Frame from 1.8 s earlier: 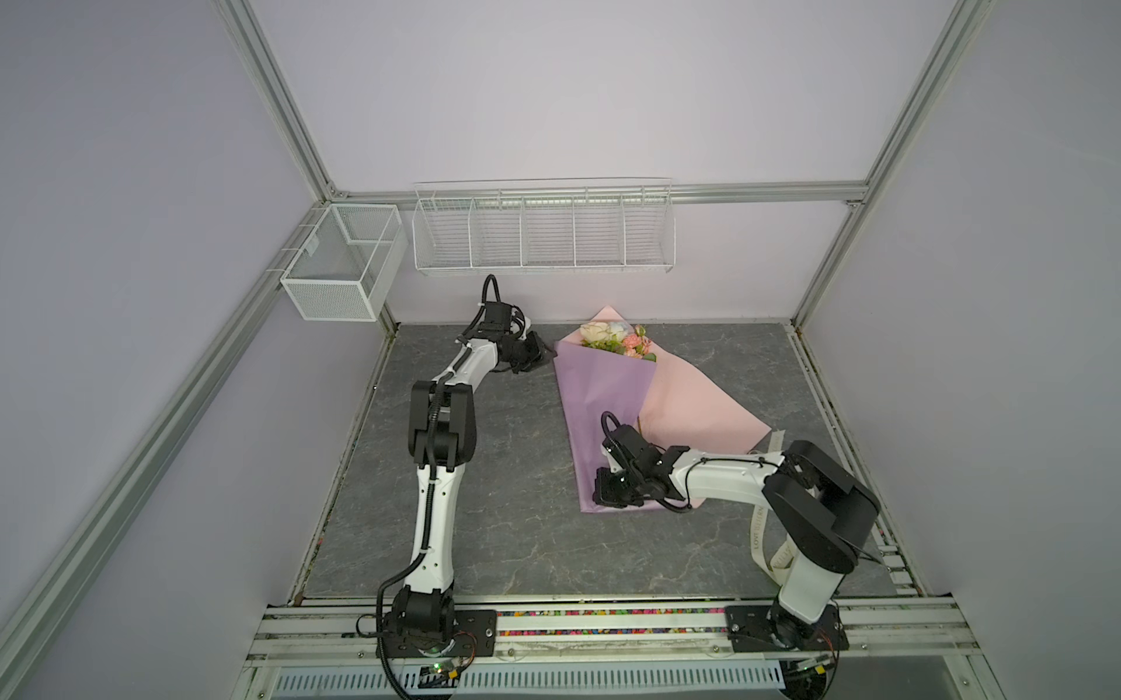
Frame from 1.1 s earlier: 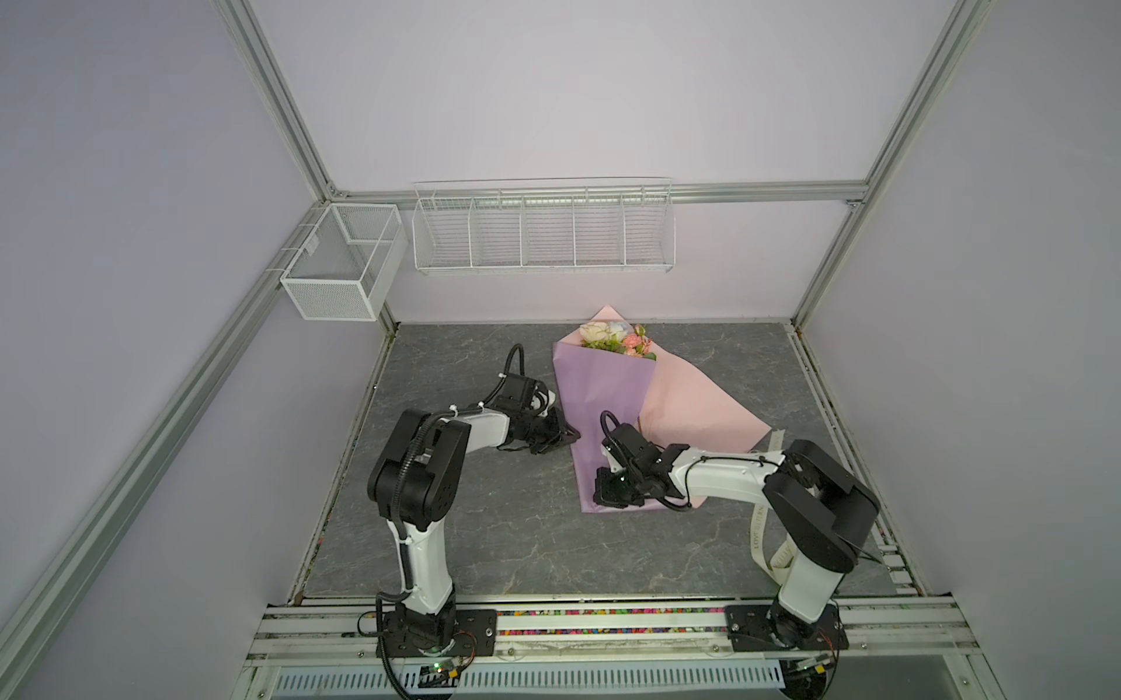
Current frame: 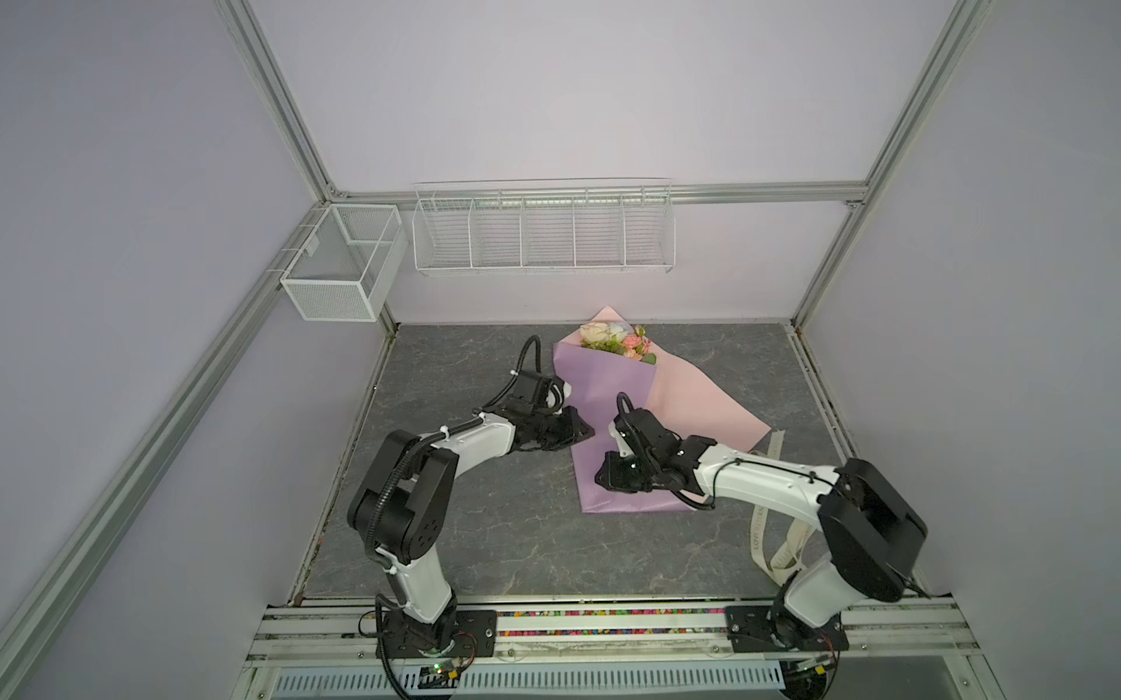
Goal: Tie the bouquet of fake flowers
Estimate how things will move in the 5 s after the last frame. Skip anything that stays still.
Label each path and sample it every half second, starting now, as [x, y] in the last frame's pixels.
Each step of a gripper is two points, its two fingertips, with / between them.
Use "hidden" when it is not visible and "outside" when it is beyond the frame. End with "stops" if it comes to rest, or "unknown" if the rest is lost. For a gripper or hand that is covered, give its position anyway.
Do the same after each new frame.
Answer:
flower bouquet in purple and pink paper: [641, 413] [641, 413] [641, 413] [641, 413] [641, 413] [642, 413] [643, 412] [641, 409] [632, 405] [619, 402] [608, 402]
left gripper: [594, 434]/[592, 427] [618, 469]/[618, 462] [632, 494]/[634, 486] [632, 502]/[635, 495] [632, 509]/[636, 502] [632, 509]/[636, 502] [633, 508]/[637, 501] [634, 508]/[638, 501] [633, 505]/[637, 498] [627, 496]/[630, 489] [613, 480]/[615, 473]
right gripper: [594, 481]/[595, 474] [664, 479]/[666, 472] [709, 479]/[709, 470] [716, 481]/[711, 469] [721, 482]/[712, 467] [720, 472]/[709, 456] [715, 457]/[705, 444] [702, 441]/[697, 432] [679, 426]/[679, 419] [652, 419]/[652, 412] [630, 416]/[630, 409]

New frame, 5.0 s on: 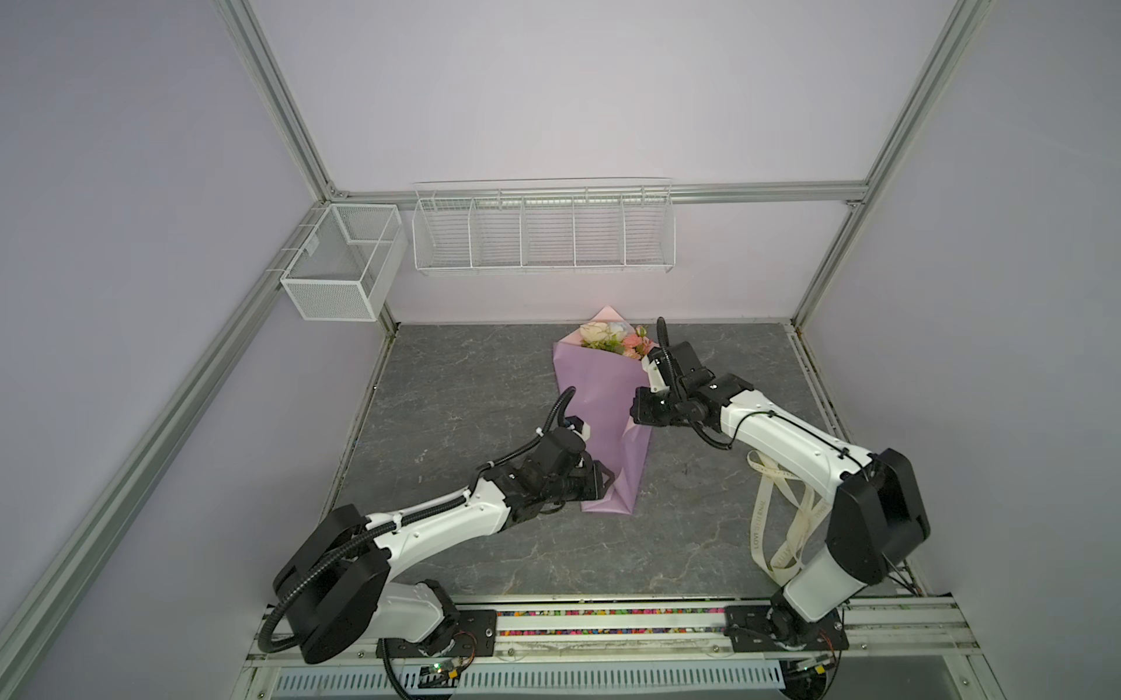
left gripper: [613, 481]/[615, 474] [618, 463]/[619, 456] [620, 446]/[620, 439] [609, 443]/[609, 436] [600, 454]/[600, 447] [594, 452]/[594, 445] [594, 454]/[593, 448] [595, 466]/[594, 461] [596, 477]/[594, 471] stops
right gripper: [631, 416]/[631, 409] [621, 416]/[621, 409] [612, 415]/[612, 408] [606, 415]/[606, 408] [649, 421]/[649, 414] [636, 434]/[637, 428] [612, 466]/[613, 461] [603, 490]/[604, 485] stops

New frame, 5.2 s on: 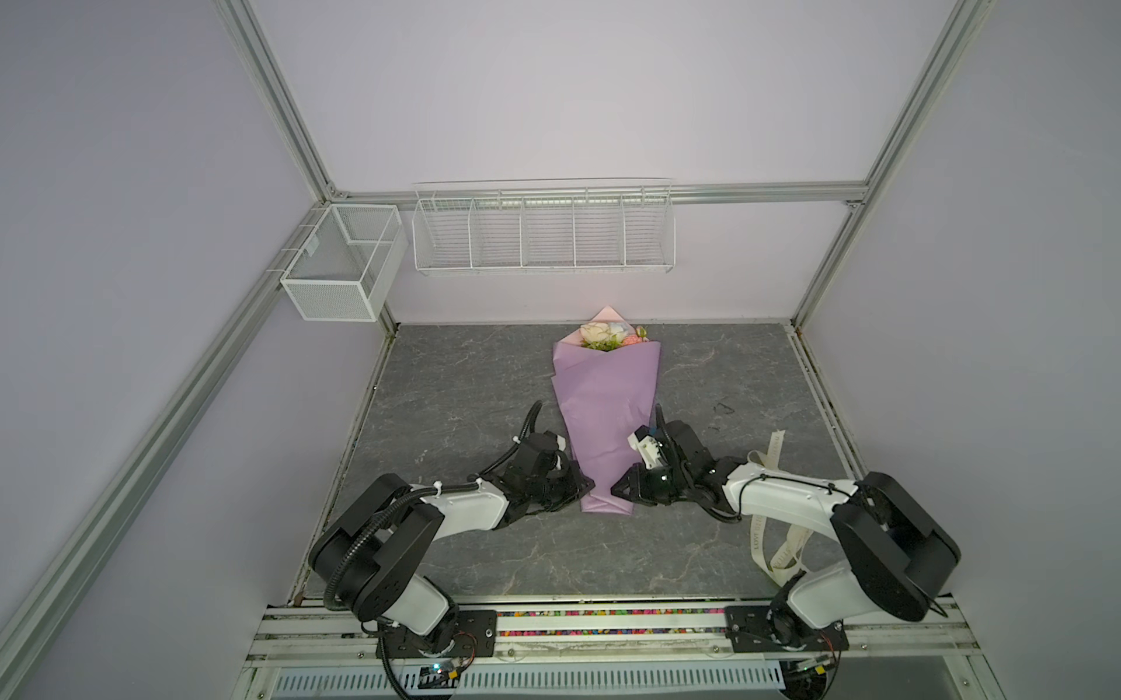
right gripper: [611, 494]/[611, 488] [609, 501]/[611, 495] [614, 492]/[615, 487] [618, 479]/[620, 473] [624, 453]/[624, 447] [633, 409]/[633, 404] [642, 395]/[642, 390] [647, 372]/[647, 367] [652, 361]/[652, 356] [653, 385]/[653, 379] [642, 451]/[642, 444]

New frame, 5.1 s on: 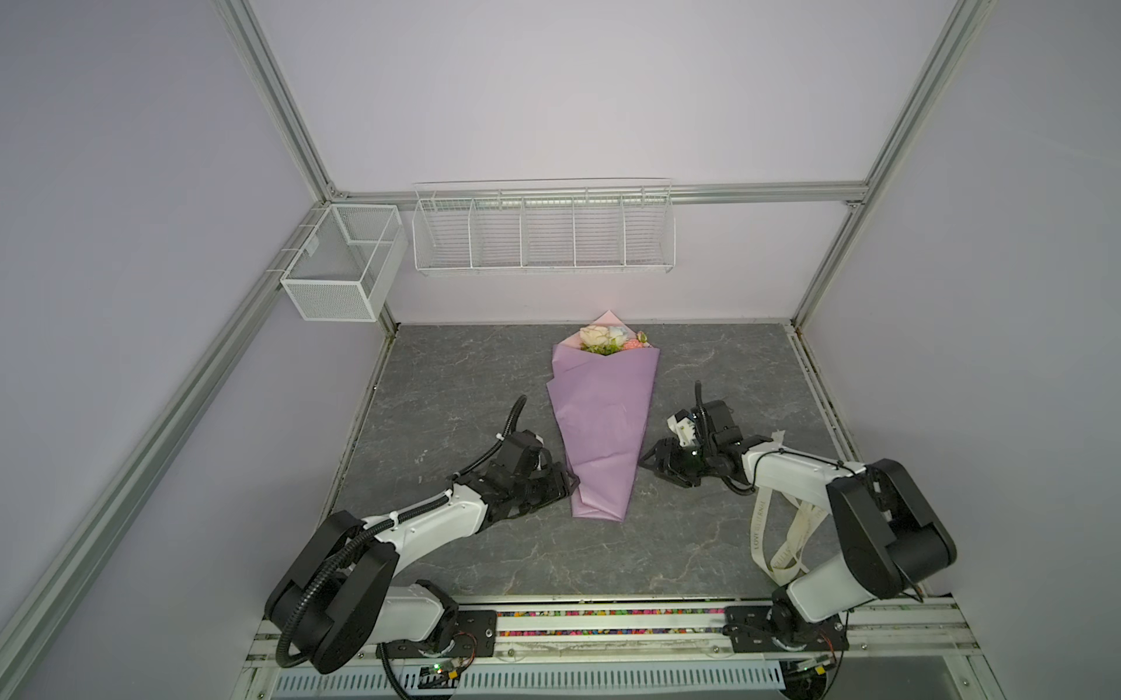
flower bouquet in purple and pink paper: [603, 408] [603, 408] [601, 402] [596, 388] stops
cream ribbon: [783, 516] [783, 516] [783, 516] [783, 516] [783, 516] [783, 516] [783, 516] [778, 512] [772, 508] [737, 476] [676, 485]
left gripper: [580, 483]/[578, 476] [584, 470]/[582, 464] [586, 462]/[586, 456] [585, 445]/[584, 439] [582, 432]/[580, 427] [565, 446]/[561, 436] [548, 463]/[546, 454] [546, 465]/[545, 458] [545, 467]/[545, 460] [552, 462]/[550, 457] [587, 466]/[587, 459]
right gripper: [639, 466]/[639, 459] [628, 463]/[628, 457] [623, 454]/[623, 447] [621, 433]/[621, 428] [625, 425]/[625, 419] [718, 451]/[723, 443] [743, 461]/[753, 455] [734, 443]/[738, 438] [722, 425]/[723, 418] [681, 394]/[681, 387] [618, 411]/[618, 404]

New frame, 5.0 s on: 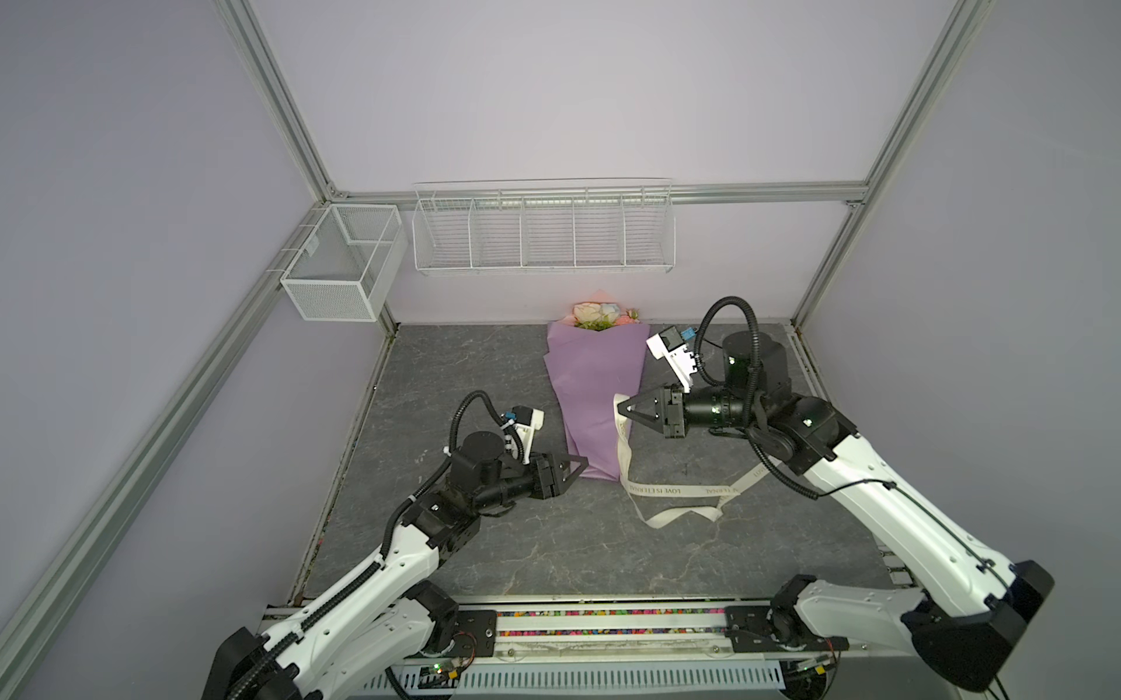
cream ribbon: [676, 485] [673, 485] [672, 485] [667, 484] [638, 487] [607, 495] [576, 502] [583, 502] [590, 496] [598, 488] [609, 477]
left gripper: [587, 466]/[587, 459] [614, 468]/[614, 462] [625, 460]/[625, 455] [620, 458]/[619, 453] [578, 468]/[576, 462] [532, 469]/[529, 463] [485, 471]/[482, 464] [485, 473]/[482, 466] [487, 456]/[483, 449] [488, 436]/[485, 429] [521, 399]/[518, 392]
right gripper: [618, 411]/[618, 404] [612, 404]/[612, 399] [616, 406]/[616, 399] [628, 404]/[628, 399] [638, 434]/[640, 427] [646, 472]/[650, 462] [653, 509]/[660, 497] [594, 518]/[590, 502] [623, 513]/[619, 499] [654, 503]/[650, 491] [686, 483]/[680, 472]

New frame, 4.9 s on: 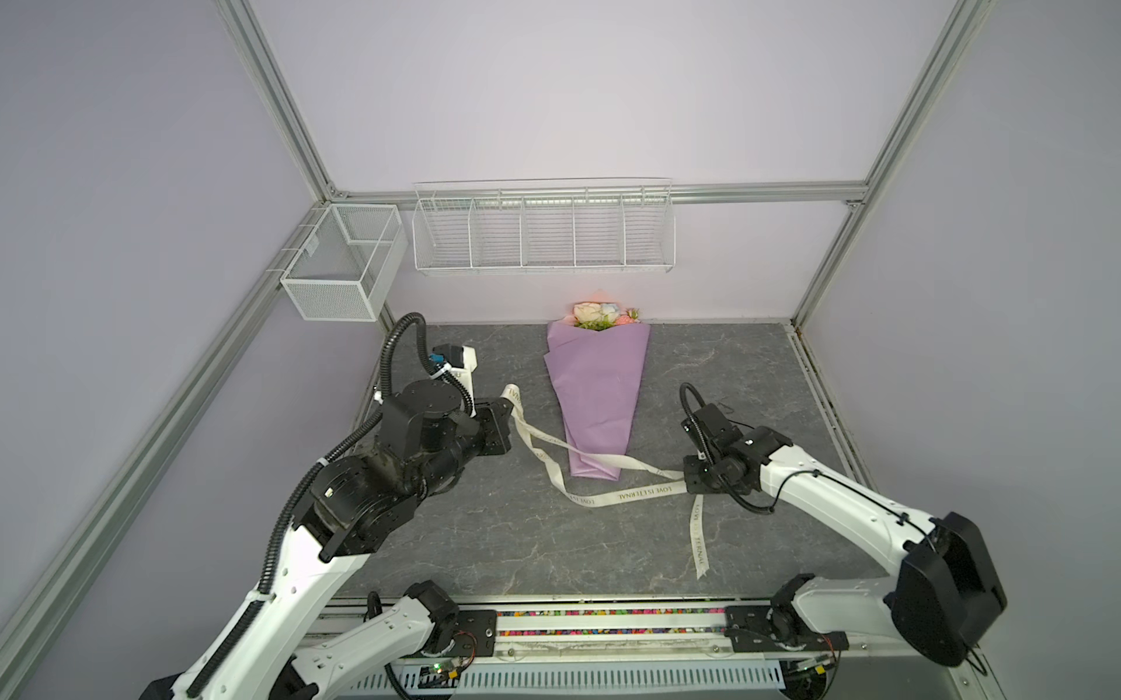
cream ribbon: [609, 478] [608, 473] [606, 473] [602, 469] [585, 453] [587, 457] [624, 473] [661, 489] [690, 502] stops
left gripper: [513, 406]/[510, 399] [554, 373]/[550, 366] [557, 369]/[554, 362] [552, 369]/[549, 362] [526, 369]/[522, 362] [495, 382]/[492, 374] [511, 417]/[506, 405] [527, 453]/[521, 436] [543, 484]/[537, 464] [554, 499]/[555, 482] [550, 506]/[559, 494]
right gripper: [688, 486]/[685, 478] [676, 471]/[659, 448] [587, 488]/[566, 462] [576, 454]/[559, 433] [596, 443]/[593, 435] [672, 439]/[670, 432] [729, 448]/[729, 440] [786, 457]/[788, 447] [831, 463]/[835, 453] stops

